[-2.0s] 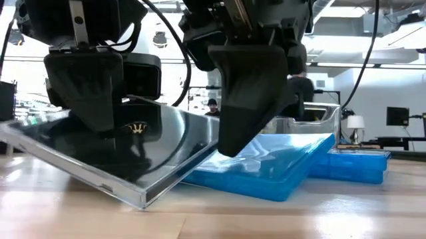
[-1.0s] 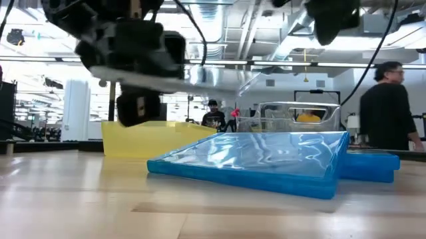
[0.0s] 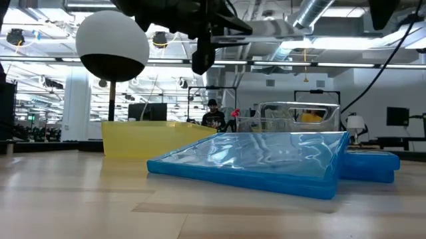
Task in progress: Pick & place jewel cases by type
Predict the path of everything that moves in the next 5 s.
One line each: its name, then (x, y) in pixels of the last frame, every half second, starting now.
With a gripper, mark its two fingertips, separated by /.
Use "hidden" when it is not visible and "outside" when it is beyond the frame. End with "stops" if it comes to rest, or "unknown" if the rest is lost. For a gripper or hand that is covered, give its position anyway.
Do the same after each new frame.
clear jewel case with black insert: (256, 32) (252, 46) (274, 77) (272, 90) (276, 106) (274, 112) (273, 119) (272, 121) stops
robot's left gripper: (250, 41)/(251, 31) (246, 54)/(249, 46) (266, 78)/(270, 72) (264, 92)/(268, 86) (270, 104)/(275, 99) (269, 113)/(273, 108) (270, 111)/(278, 101) (264, 114)/(273, 103) (263, 112)/(271, 103) (250, 116)/(257, 110) (255, 114)/(262, 108)
robot's right gripper: (381, 28)/(381, 28) (393, 41)/(393, 41) (385, 51)/(385, 51) (381, 49)/(381, 49) (376, 50)/(376, 50) (373, 50)/(373, 50) (372, 49)/(372, 49) (370, 49)/(370, 49) (364, 49)/(364, 49) (358, 48)/(358, 48) (355, 49)/(355, 49)

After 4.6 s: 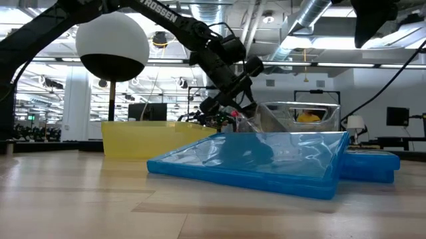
clear jewel case with black insert: (273, 123) (274, 123) (276, 123) (280, 123) (282, 125) (283, 130) hidden hidden hidden hidden hidden
robot's left gripper: (250, 116)/(258, 109) (255, 114)/(262, 108) (259, 112)/(266, 106) (268, 120)/(274, 113) (265, 116)/(272, 107) (247, 113)/(255, 106) (248, 76)/(255, 67) (246, 35)/(250, 23) (263, 37)/(268, 23) (253, 43)/(260, 27) (228, 56)/(233, 39)
robot's right gripper: (358, 48)/(358, 48) (353, 49)/(353, 49) (350, 52)/(350, 52) (349, 53)/(349, 53) (348, 52)/(348, 52) (347, 52)/(347, 52) (344, 51)/(344, 51) (346, 48)/(346, 48) (377, 62)/(377, 62) (383, 58)/(383, 58) (385, 27)/(385, 27)

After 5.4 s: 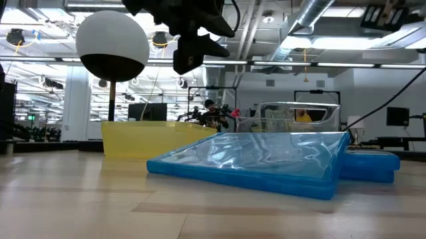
translucent blue disc case: (257, 163) (257, 163) (257, 163) (257, 163) (258, 163) (264, 164) (268, 164) (280, 165) (291, 162) (292, 153) (294, 145)
robot's left gripper: (229, 54)/(233, 37) (206, 68)/(209, 52) (178, 110)/(177, 95) (157, 135)/(155, 126) (158, 160)/(155, 154) (166, 160)/(165, 152) (183, 149)/(185, 137) (184, 169)/(188, 156) (205, 154)/(211, 138) (214, 146)/(220, 128) (214, 144)/(219, 131)
robot's right gripper: outside outside (378, 5)/(378, 25) (425, 40)/outside (413, 61)/(424, 86) (393, 112)/(403, 130) (358, 130)/(368, 142) (350, 131)/(360, 142) (324, 131)/(334, 141) (276, 121)/(286, 131) (270, 104)/(280, 115)

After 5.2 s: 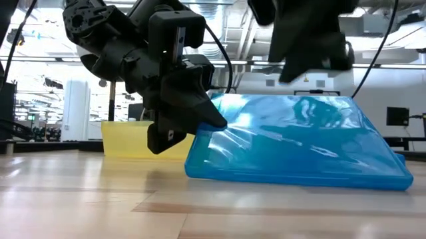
translucent blue disc case: (294, 141) (290, 135) (264, 69) (234, 68) (205, 66) (176, 65) (173, 86) (171, 104) (170, 113) (169, 118) (168, 125)
robot's left gripper: (217, 137)/(219, 130) (217, 125)/(218, 119) (216, 69)/(217, 64) (197, 50)/(199, 46) (189, 50)/(191, 47) (164, 62)/(167, 59) (159, 78)/(161, 76) (163, 93)/(165, 91) (164, 99)/(166, 97) (164, 103)/(166, 100) (164, 114)/(168, 110)
robot's right gripper: (276, 69)/(285, 85) outside/(380, 16) outside outside (397, 79)/(394, 82) (398, 92)/(394, 94) (374, 85)/(372, 89) (360, 80)/(358, 85) (358, 78)/(355, 83) stops

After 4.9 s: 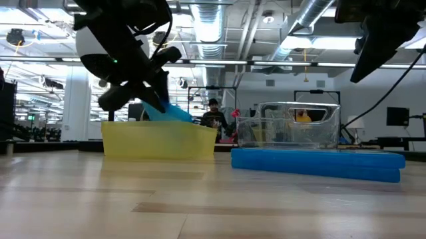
translucent blue disc case: (168, 124) (168, 126) (163, 134) (158, 149) stops
robot's left gripper: (164, 113)/(167, 109) (163, 117)/(171, 110) (161, 118)/(175, 106) (175, 97)/(189, 82) (203, 69)/(214, 49) (201, 71)/(206, 54) (195, 76)/(196, 59) (170, 91)/(169, 72) (162, 93)/(159, 72) (177, 72)/(181, 46) (194, 52)/(203, 33)
robot's right gripper: (356, 77)/(354, 82) (354, 74)/(351, 79) (354, 74)/(350, 79) (354, 73)/(350, 78) (375, 62)/(375, 73) (336, 47)/(348, 56) (335, 60)/(348, 66) (335, 66)/(349, 71) (340, 73)/(354, 80) (363, 70)/(370, 79) (348, 115)/(351, 118)

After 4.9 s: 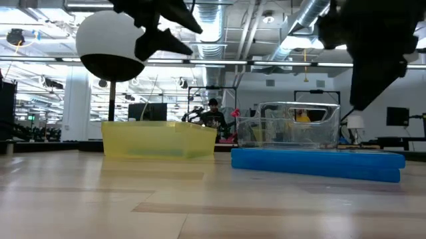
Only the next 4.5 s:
translucent blue disc case: (318, 157) (309, 157) (305, 158) (314, 161) (322, 161) (326, 161) (330, 161) (331, 161) (327, 161) (323, 161)
translucent blue disc case: (317, 169) (311, 169) (311, 173) (321, 177) (328, 179) (330, 179) stops
robot's left gripper: (192, 53)/(201, 34) (195, 80)/(208, 58) (200, 103)/(216, 82) (190, 120)/(210, 94) (194, 152)/(217, 125) (223, 158)/(246, 127) (220, 160)/(241, 129) (212, 168)/(230, 140) (215, 165)/(231, 136) (216, 164)/(232, 136)
robot's right gripper: (355, 104)/(358, 108) (338, 135)/(342, 137) (327, 158)/(326, 159) (353, 158)/(341, 158) (357, 151)/(345, 151) (344, 143)/(333, 144) (298, 118)/(295, 124) outside outside (412, 152)/(412, 152)

